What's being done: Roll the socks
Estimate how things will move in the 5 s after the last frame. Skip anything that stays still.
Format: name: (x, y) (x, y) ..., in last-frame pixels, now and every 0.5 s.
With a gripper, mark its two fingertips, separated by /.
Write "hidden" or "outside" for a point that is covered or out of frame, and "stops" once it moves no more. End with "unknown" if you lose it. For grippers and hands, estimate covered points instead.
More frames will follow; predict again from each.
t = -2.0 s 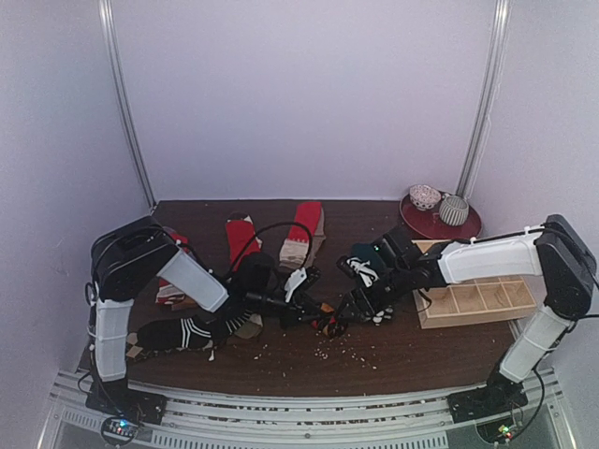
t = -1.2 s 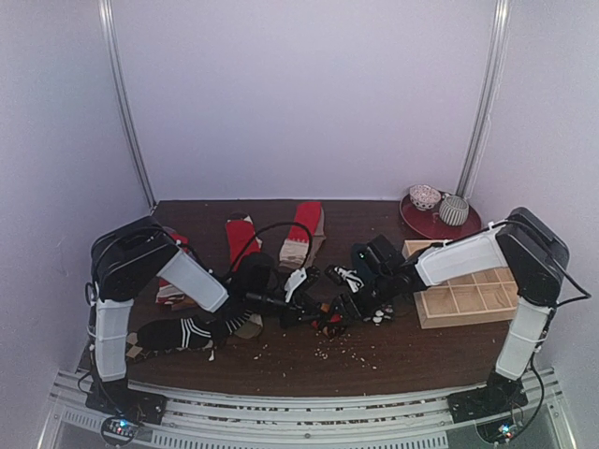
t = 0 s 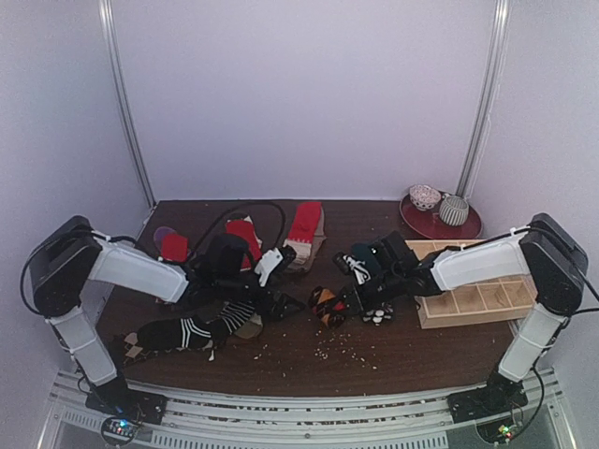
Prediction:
rolled black, orange and red socks: (328, 307) (384, 276) (445, 284) (452, 295) (444, 283) (431, 253) (426, 258) (426, 266) stops
robot's left gripper: (287, 281)/(303, 307) (272, 244)/(294, 270) (278, 261)/(296, 286) (286, 266)/(300, 291) (286, 271)/(299, 297) (286, 272)/(299, 298) (288, 277)/(301, 301) stops
robot's right gripper: (330, 308)/(334, 307) (405, 261)/(410, 261) (446, 287)/(452, 288) (450, 297)/(456, 299) (442, 281)/(449, 281) (433, 251)/(438, 248) (433, 257)/(436, 253) (431, 270)/(434, 265) (429, 277)/(432, 273) (428, 277)/(434, 271) (423, 277)/(435, 267)

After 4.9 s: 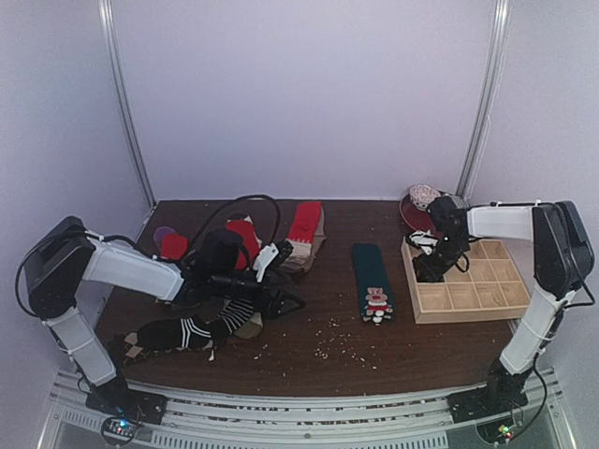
dark green reindeer socks: (373, 283) (373, 283) (373, 283) (372, 283) (371, 282) (368, 282) (343, 310) (336, 318) (336, 318) (332, 319) (323, 320)
robot's left gripper: (290, 280)/(303, 304) (288, 275)/(303, 299) (271, 253)/(294, 277) (254, 248)/(280, 271) (253, 256)/(277, 280) (250, 258)/(273, 283) (273, 294)/(283, 327) (307, 323)/(311, 359) (314, 347)/(314, 367) (321, 358)/(321, 359) (316, 362)/(316, 363)
robot's right gripper: (423, 278)/(435, 268) (424, 254)/(440, 244) (401, 245)/(420, 233) (369, 312)/(381, 291) (370, 322)/(379, 300) (356, 317)/(359, 311) (327, 354)/(329, 350) (319, 356)/(320, 355) (321, 357)/(323, 356) (323, 357)/(325, 356) (344, 340)/(350, 328)

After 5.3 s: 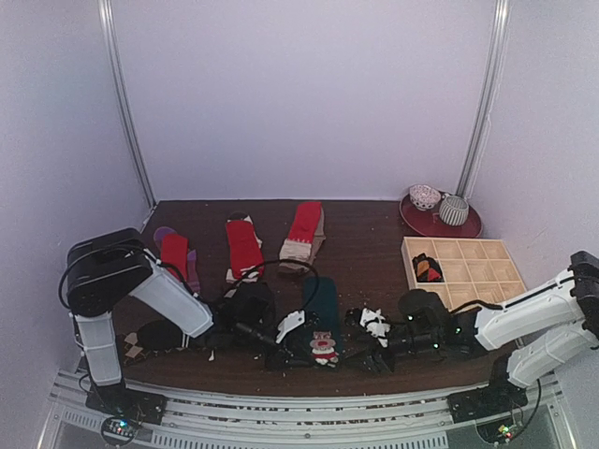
robot's left gripper: (313, 361)/(313, 362) (312, 363)/(312, 363) (310, 366)/(310, 366) (297, 325)/(299, 351) (312, 339)/(311, 364) (316, 355)/(316, 365) (318, 361)/(318, 361) (317, 364)/(318, 365) (316, 365)/(316, 365) (307, 352)/(310, 363) (303, 323)/(308, 353)
robot's right gripper: (343, 362)/(349, 341) (329, 373)/(332, 348) (323, 366)/(324, 357) (319, 364)/(320, 362) (324, 362)/(325, 362) (324, 362)/(325, 362) (327, 355)/(331, 354) (334, 368)/(336, 352) (332, 369)/(333, 355) (327, 367)/(328, 361) (325, 363)/(327, 361)

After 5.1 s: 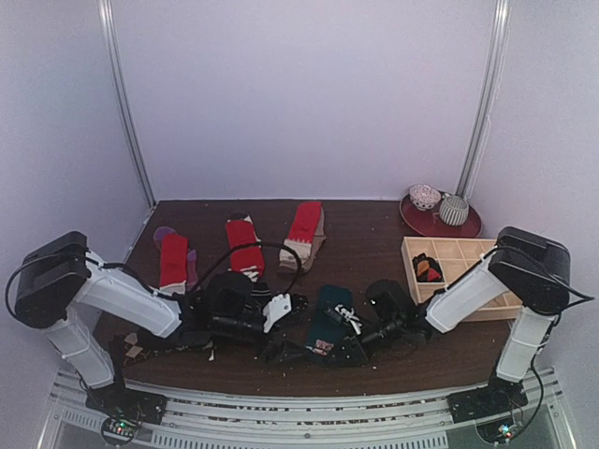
dark green reindeer socks: (329, 326) (329, 326) (323, 327) (318, 328) stops
robot's left gripper: (305, 322)/(309, 352) (313, 346)/(314, 364) (316, 357)/(316, 358) (308, 363)/(308, 364) (309, 367)/(309, 368) (308, 368)/(308, 368) (303, 357)/(306, 374) (298, 329)/(302, 363) (305, 352)/(306, 369) (310, 358)/(310, 359) (307, 356)/(308, 357)
robot's right gripper: (325, 363)/(327, 361) (328, 361)/(329, 360) (329, 360)/(330, 359) (349, 347)/(352, 330) (337, 370)/(339, 348) (328, 377)/(328, 358) (323, 367)/(323, 360) (319, 366)/(321, 363) (322, 366)/(323, 364) (324, 367)/(325, 365) (337, 347)/(341, 337)

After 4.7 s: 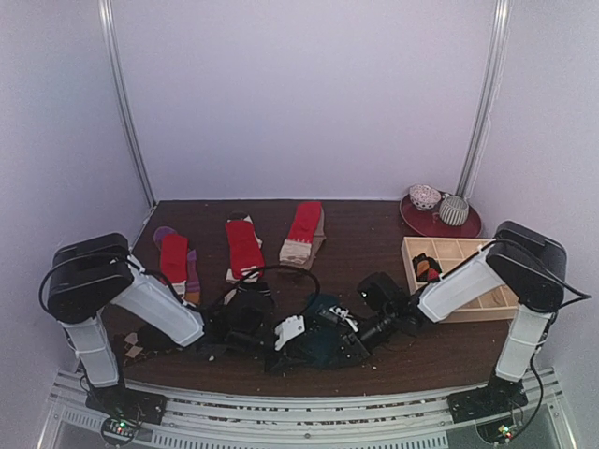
dark green reindeer socks: (319, 330) (315, 331) (310, 333) (303, 334) (303, 336) (306, 337) (307, 337) (311, 336) (311, 336) (305, 337) (296, 342)
robot's left gripper: (311, 357)/(311, 358) (301, 357)/(302, 358) (301, 362)/(301, 363) (299, 364)/(299, 365) (280, 328)/(289, 352) (293, 341)/(297, 367) (298, 360)/(299, 367) (304, 361)/(305, 363) (302, 363)/(302, 364) (299, 365)/(299, 366) (281, 351)/(288, 367)
robot's right gripper: (325, 366)/(327, 363) (334, 359)/(338, 343) (321, 372)/(322, 353) (312, 369)/(313, 360) (314, 368)/(315, 364) (316, 368)/(317, 366) (317, 369)/(318, 367) (333, 358)/(337, 349) (331, 375)/(333, 355) (321, 373)/(322, 357) (311, 367)/(312, 362)

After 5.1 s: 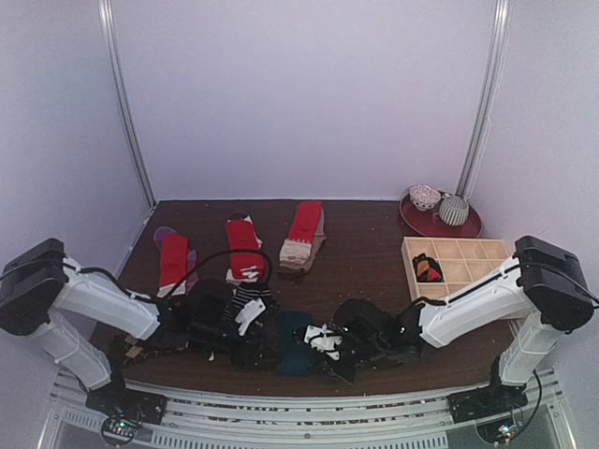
robot's left gripper: (271, 340)/(281, 359) (284, 342)/(289, 368) (287, 362)/(290, 374) (293, 367)/(294, 369) (298, 370)/(298, 372) (297, 371)/(298, 372) (274, 342)/(286, 370) (281, 343)/(290, 377) (299, 356)/(302, 369) (300, 363)/(301, 365) (299, 366)/(300, 368)
robot's right gripper: (310, 371)/(311, 367) (311, 370)/(313, 367) (311, 370)/(313, 368) (324, 365)/(330, 355) (318, 378)/(317, 352) (313, 374)/(312, 357) (303, 366)/(305, 359) (309, 370)/(311, 365) (308, 371)/(311, 367) (324, 367)/(329, 354) (319, 374)/(319, 350)

